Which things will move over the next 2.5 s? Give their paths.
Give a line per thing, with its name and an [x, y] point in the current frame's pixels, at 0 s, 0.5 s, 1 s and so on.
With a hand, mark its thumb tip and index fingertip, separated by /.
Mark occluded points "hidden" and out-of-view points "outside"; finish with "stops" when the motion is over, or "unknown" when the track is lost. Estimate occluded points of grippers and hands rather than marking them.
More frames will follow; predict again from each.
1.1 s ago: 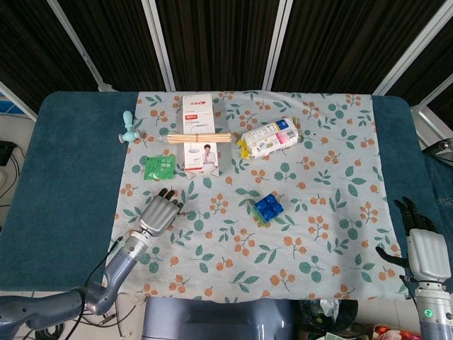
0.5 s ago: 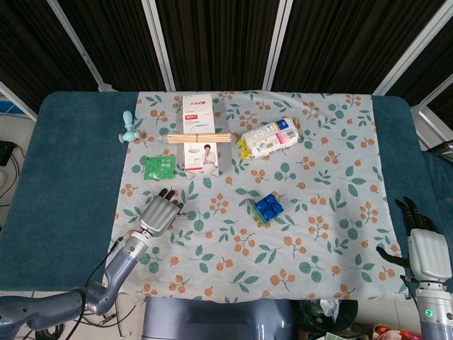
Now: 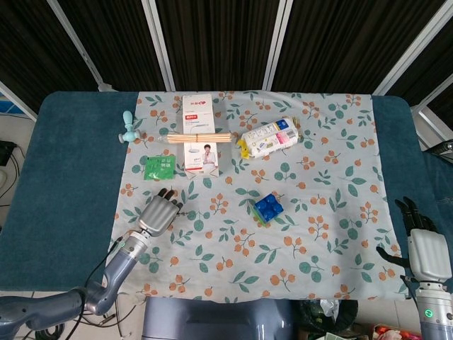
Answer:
small metal clip: [180, 214] [179, 209] [178, 189] [182, 165] [204, 162] [217, 168]
left robot hand: [175, 215]/[180, 208] [173, 210]/[179, 203] [172, 190]/[177, 182] [175, 165]/[180, 158] [198, 162]/[203, 155] [210, 168]/[215, 161]

